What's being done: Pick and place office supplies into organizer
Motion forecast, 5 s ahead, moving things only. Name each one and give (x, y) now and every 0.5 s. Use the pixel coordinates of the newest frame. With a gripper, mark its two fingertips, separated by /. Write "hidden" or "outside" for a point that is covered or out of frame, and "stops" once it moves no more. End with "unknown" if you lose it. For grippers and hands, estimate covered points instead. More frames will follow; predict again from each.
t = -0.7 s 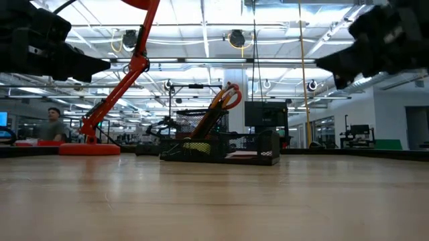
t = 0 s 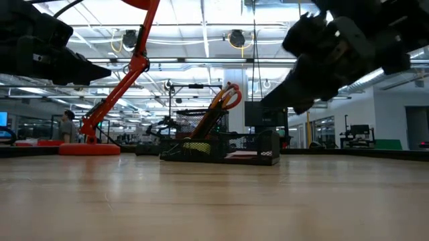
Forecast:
robot's right gripper: (261, 99)/(261, 99) (250, 149)/(250, 149) (259, 161)/(259, 161) (263, 161)/(263, 161) (260, 146)/(260, 146) (277, 54)/(277, 54) (306, 55)/(306, 55) (310, 57)/(310, 57) (321, 51)/(321, 51) (333, 44)/(333, 44) (351, 43)/(351, 43)

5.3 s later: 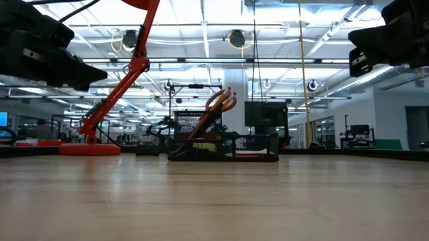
robot's right gripper: (351, 49)/(351, 49) (359, 41)/(359, 41) stops

